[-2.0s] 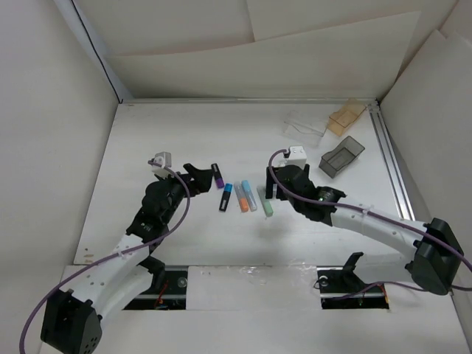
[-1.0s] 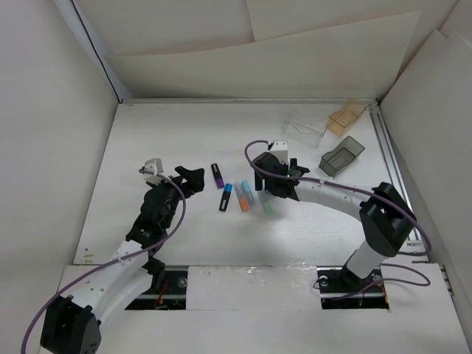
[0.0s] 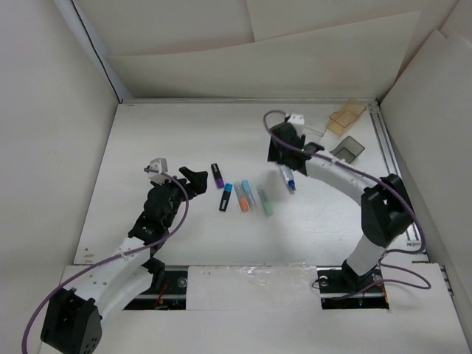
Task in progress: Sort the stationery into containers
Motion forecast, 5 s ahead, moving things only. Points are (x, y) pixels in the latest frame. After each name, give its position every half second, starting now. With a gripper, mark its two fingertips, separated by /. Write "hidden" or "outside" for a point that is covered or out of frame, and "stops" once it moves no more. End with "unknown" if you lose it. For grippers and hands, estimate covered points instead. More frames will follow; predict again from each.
clear bottle with blue cap: (287, 176) (287, 176) (287, 176) (287, 176) (287, 176) (287, 176) (287, 176) (288, 175) (302, 156) (346, 102) (344, 111)
robot's left gripper: (184, 178)/(206, 172) (192, 178)/(212, 174) (198, 180)/(217, 177) (199, 177)/(218, 175) (201, 178)/(219, 176) (201, 176)/(219, 175) (202, 176)/(219, 175) stops
robot's right gripper: (275, 154)/(290, 156) (342, 87)/(355, 95) (352, 104)/(364, 111) (347, 103)/(359, 110) (347, 98)/(364, 108) (301, 137)/(305, 138) (279, 170)/(298, 170) (279, 165)/(289, 165) (293, 145)/(300, 146) (357, 75)/(363, 79) (356, 88)/(362, 92)

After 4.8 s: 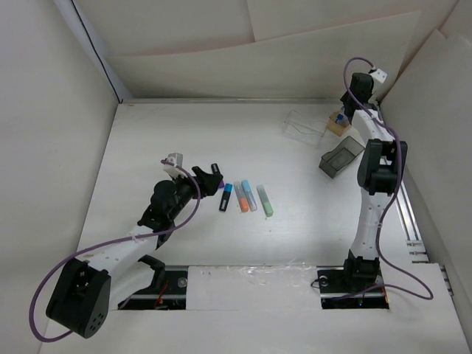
clear bottle with blue cap: (343, 111) (347, 112) hidden (349, 117) (353, 116) (356, 115) (356, 115) (357, 112) (358, 109) hidden hidden
robot's right gripper: (351, 96)/(356, 100) (359, 86)/(365, 90) (352, 99)/(359, 102) (354, 88)/(366, 95) (361, 111)/(370, 117) (355, 111)/(364, 117) (355, 108)/(364, 114) (354, 110)/(360, 114) (357, 96)/(363, 99) (345, 102)/(351, 104) (354, 97)/(359, 99)

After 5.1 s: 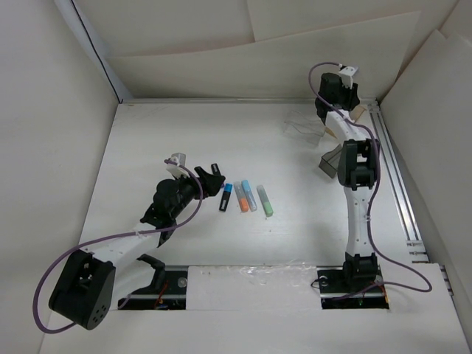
clear bottle with blue cap: hidden hidden (339, 112) (346, 116) (358, 120) hidden hidden hidden hidden hidden hidden
robot's left gripper: (208, 178)/(223, 176) (208, 178)/(224, 177) (209, 179)/(224, 178) (209, 179)/(225, 178) (208, 178)/(224, 177) (208, 178)/(224, 176) (210, 179)/(225, 178) (214, 178)/(229, 179) (216, 179)/(232, 181) stops
robot's right gripper: (353, 99)/(359, 101) (353, 101)/(359, 102) (348, 102)/(353, 103) (348, 107)/(355, 107) (345, 101)/(355, 102) (389, 96)/(405, 105) (383, 143)/(393, 153) (399, 140)/(409, 151) (400, 152)/(412, 163) (395, 158)/(411, 170) (395, 158)/(411, 169)

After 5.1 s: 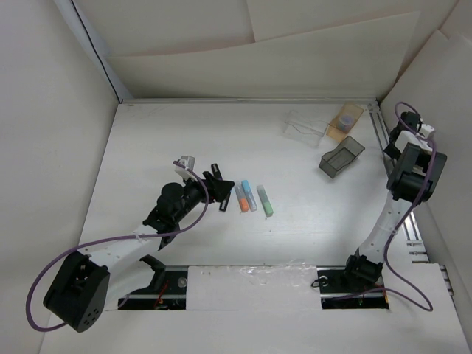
green highlighter: (265, 201) (265, 201) (265, 201) (265, 201) (266, 200) (269, 200) (299, 170) (346, 140) (342, 148) (341, 153) (339, 156)
robot's left gripper: (217, 180)/(233, 182) (218, 179)/(232, 181) (215, 178)/(227, 178) (211, 178)/(224, 178) (209, 178)/(223, 178) (209, 178)/(223, 178) (211, 179)/(225, 179) stops
robot's right gripper: (396, 158)/(410, 168) (397, 157)/(397, 157) (329, 126)/(334, 128) (263, 181)/(278, 179) (261, 194)/(271, 191) (265, 195)/(268, 194) (304, 150)/(308, 151) (351, 132)/(354, 136) (349, 140)/(351, 143) (349, 144)/(352, 148) (338, 136)/(343, 141)

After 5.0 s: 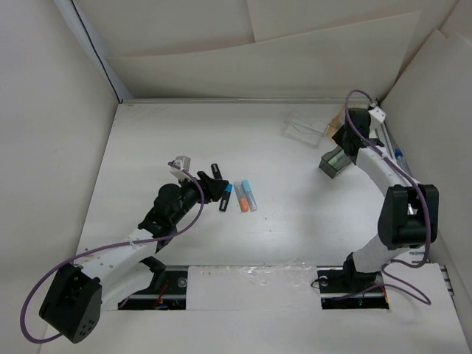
light blue highlighter: (249, 195) (249, 195) (250, 195) (272, 178) (333, 139) (343, 152) (345, 161) stops
orange highlighter: (241, 197) (241, 197) (241, 197) (241, 197) (241, 197) (241, 197) (241, 197) (241, 197) (245, 194) (316, 140) (335, 142)
robot's left gripper: (214, 180)/(227, 181) (211, 177)/(218, 176) (209, 176)/(217, 176) (207, 177)/(219, 176) (210, 180)/(222, 179) (211, 181)/(223, 180) (210, 179)/(221, 179) (199, 174)/(211, 172) (198, 175)/(209, 172) (208, 181)/(220, 179) (214, 181)/(227, 181)
robot's right gripper: (338, 136)/(343, 141) (247, 184)/(258, 181) (248, 187)/(253, 186) (258, 171)/(264, 171) (347, 128)/(352, 132) (348, 143)/(354, 148) (318, 138)/(318, 138) (239, 197)/(252, 192) (241, 195)/(245, 194) (306, 132)/(310, 134) (349, 142)/(353, 146)

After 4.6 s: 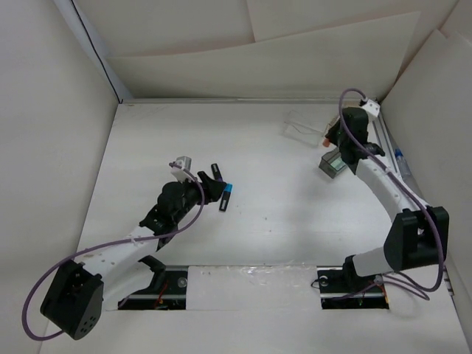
orange highlighter: (333, 135) (336, 144) (338, 153) stops
black marker with purple cap: (218, 176) (218, 176) (218, 176) (218, 176) (218, 175) (218, 175) (218, 173) (251, 139) (302, 93) (310, 108) (317, 117)
robot's left gripper: (212, 183)/(224, 182) (214, 181)/(227, 181) (214, 181)/(227, 181) (211, 178)/(223, 177) (204, 176)/(208, 175) (193, 175)/(197, 174) (190, 176)/(198, 173) (201, 179)/(209, 177) (209, 183)/(217, 182) stops
robot's right gripper: (331, 130)/(335, 133) (348, 144)/(351, 147) (344, 145)/(351, 152) (322, 137)/(322, 137) (239, 168)/(246, 167) (212, 172)/(223, 169) (213, 173)/(218, 171) (248, 122)/(253, 123) (300, 87)/(305, 87) (305, 106)/(310, 104) (313, 122)/(318, 120)

